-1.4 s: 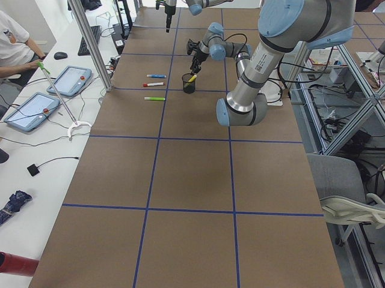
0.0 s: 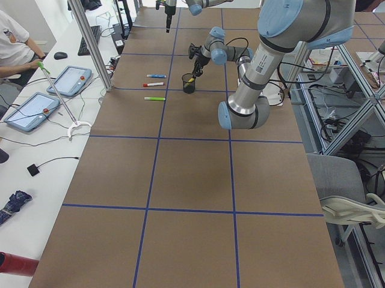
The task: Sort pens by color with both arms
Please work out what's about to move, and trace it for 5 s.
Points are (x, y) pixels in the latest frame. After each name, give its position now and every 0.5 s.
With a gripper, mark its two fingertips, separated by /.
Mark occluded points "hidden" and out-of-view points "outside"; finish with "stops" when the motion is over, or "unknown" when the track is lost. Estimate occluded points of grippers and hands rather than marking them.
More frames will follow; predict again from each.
yellow highlighter pen: (189, 81) (189, 80) (185, 78) (174, 75) (160, 74) (140, 87) (139, 93) (142, 98) (145, 102) (147, 101) (148, 101)
robot's left gripper: (193, 78)/(193, 74) (193, 78)/(193, 75) (193, 71)/(193, 69) (185, 62)/(184, 60) (166, 69)/(166, 67) (145, 83)/(145, 80) (143, 97)/(143, 95) (151, 99)/(150, 97) (151, 100)/(151, 98) (153, 101)/(152, 91) (149, 99)/(149, 87)

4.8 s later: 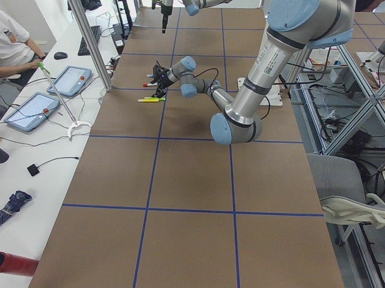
robot's left gripper: (152, 97)/(152, 85) (143, 109)/(146, 98) (135, 141)/(143, 129) (142, 172)/(150, 156) (149, 185)/(156, 167) (152, 189)/(158, 170) (154, 186)/(160, 167) (162, 192)/(168, 173) (162, 189)/(168, 171) stops
robot's right gripper: (164, 33)/(165, 28) (162, 33)/(163, 27) (163, 30)/(164, 24) (167, 25)/(168, 19) (173, 21)/(174, 16) (177, 20)/(178, 16) stops

